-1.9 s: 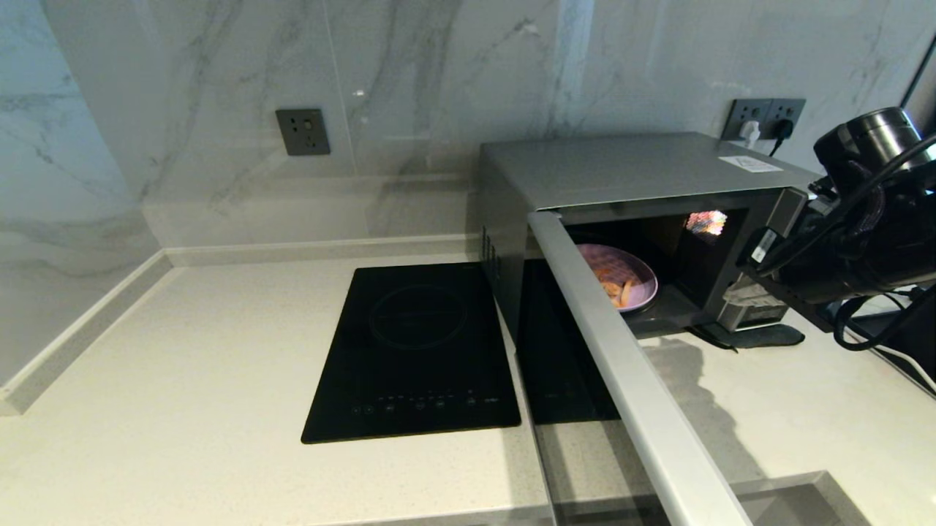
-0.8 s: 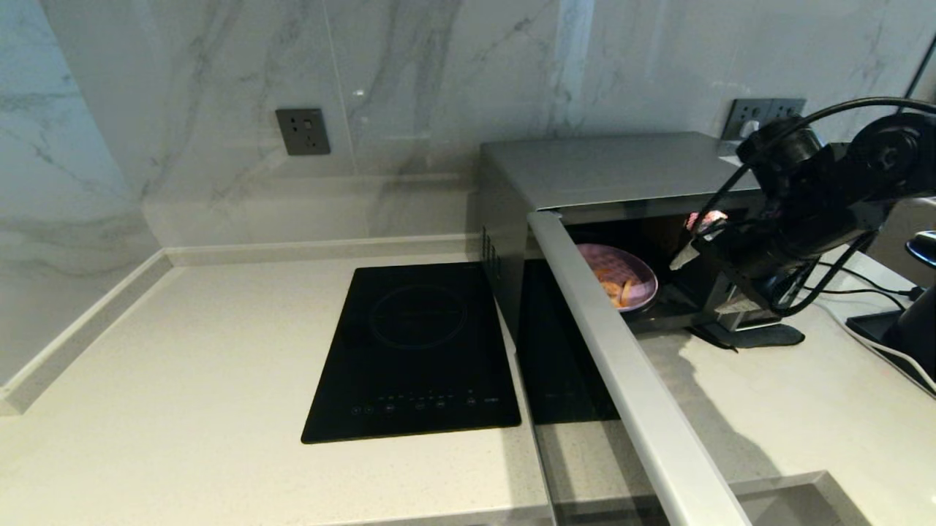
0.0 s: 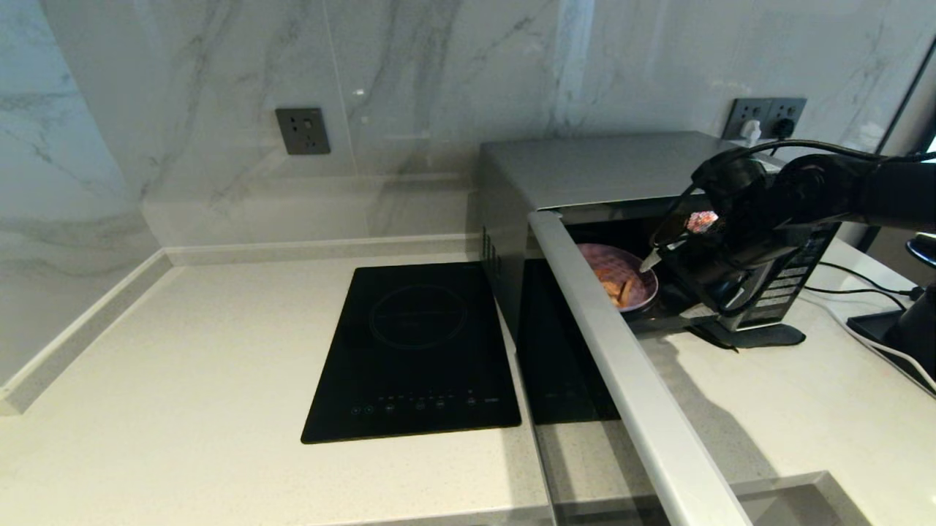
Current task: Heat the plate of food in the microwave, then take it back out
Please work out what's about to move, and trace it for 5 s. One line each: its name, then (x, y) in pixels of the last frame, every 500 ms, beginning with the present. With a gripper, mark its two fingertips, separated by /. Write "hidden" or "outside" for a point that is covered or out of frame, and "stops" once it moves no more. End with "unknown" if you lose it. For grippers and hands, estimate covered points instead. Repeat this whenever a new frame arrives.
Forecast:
robot's right gripper: (647, 272)/(685, 315) (640, 274)/(676, 316) (635, 288)/(671, 330) (633, 299)/(670, 340) (635, 307)/(674, 348) (640, 308)/(680, 350) (646, 312)/(687, 356) (648, 295)/(688, 339) (649, 292)/(687, 337) (643, 302)/(681, 346) (639, 311)/(676, 354)

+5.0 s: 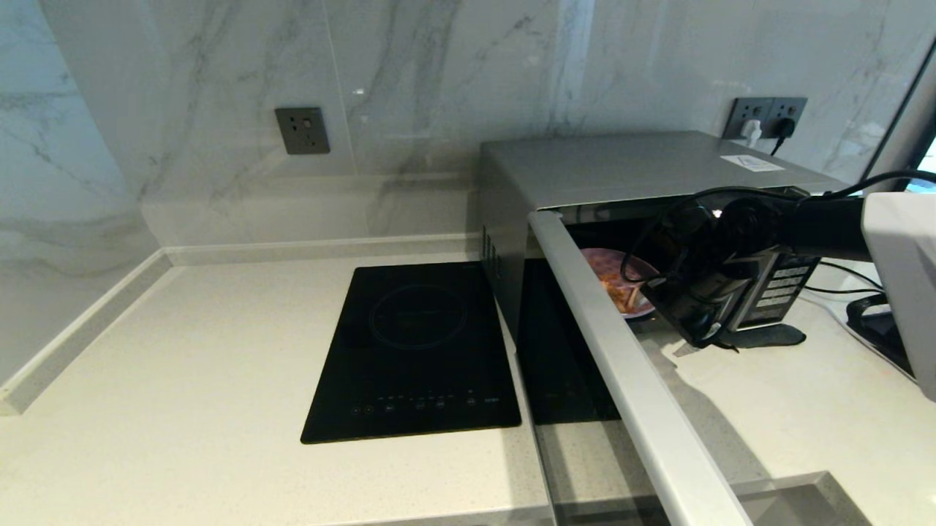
purple plate of food: (614, 283) (615, 285) (619, 285) (621, 286) (629, 288) (641, 291) (698, 310) (755, 329) (844, 360) (909, 388) (921, 408)
robot's right gripper: (639, 311)/(676, 354) (647, 319)/(663, 339) (653, 326)/(653, 327) (656, 324)/(657, 325) (664, 318)/(665, 319) (675, 318)/(676, 319) (713, 337)/(714, 338) (818, 367)/(819, 368) (925, 404)/(927, 406) outside outside

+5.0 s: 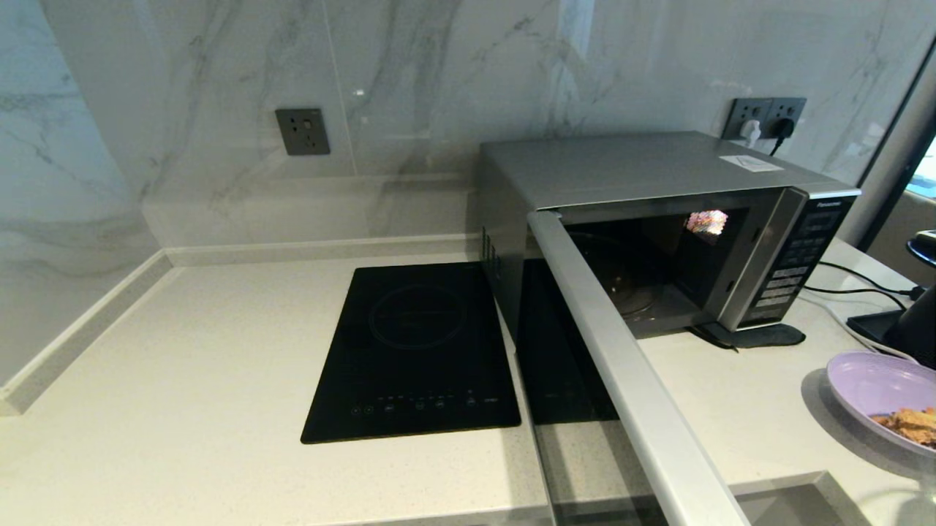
purple plate of food: (921, 408) (922, 425) stops
robot's right gripper: outside outside outside outside outside (881, 248)/(895, 284) (815, 236)/(815, 238) (773, 247)/(772, 250) (773, 363)/(772, 366) (778, 461)/(777, 462) (672, 523)/(673, 522)

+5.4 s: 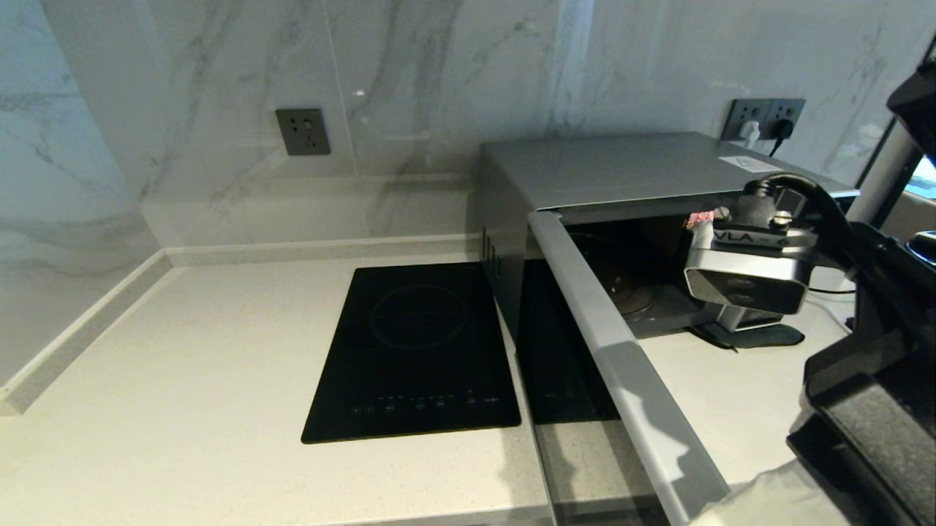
black glass microwave door: (594, 406) (609, 409) (624, 412) (632, 412) (639, 412) (639, 412) (640, 412) (672, 407) (692, 394) (704, 382) (711, 365)
robot's right gripper: outside (647, 512)/(648, 512) (725, 439)/(727, 439) (767, 425)/(768, 425) (777, 451)/(778, 451) outside outside (757, 484)/(760, 484) (776, 428)/(779, 428) (778, 377)/(781, 378) (771, 344)/(773, 345)

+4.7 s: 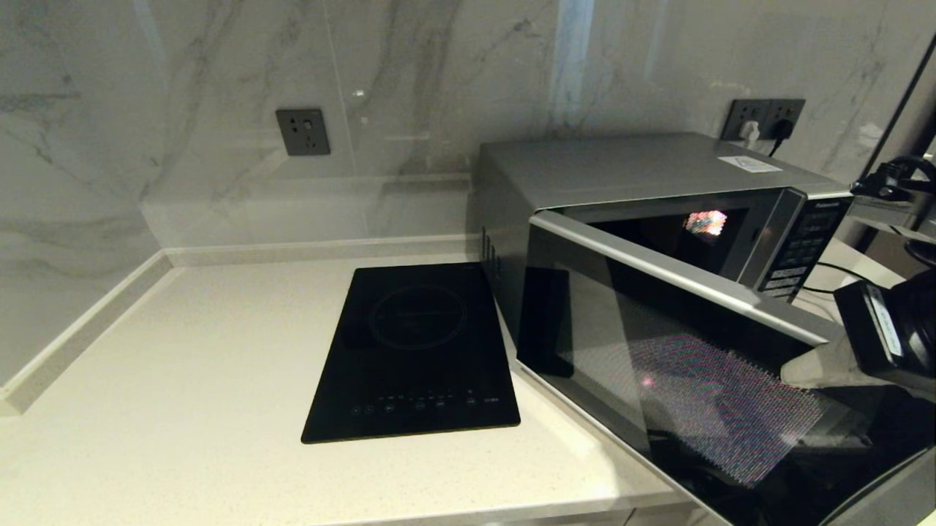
black glass microwave door: (708, 377) (712, 359) (708, 331) (695, 312) (680, 298) (665, 283) stops
robot's right gripper: (779, 372)/(781, 372) (768, 329)/(770, 330) (771, 298)/(773, 299) (766, 259)/(768, 260) (746, 232)/(748, 232) (729, 229)/(730, 230) (739, 232)/(741, 233) (811, 249)/(813, 250) outside outside outside

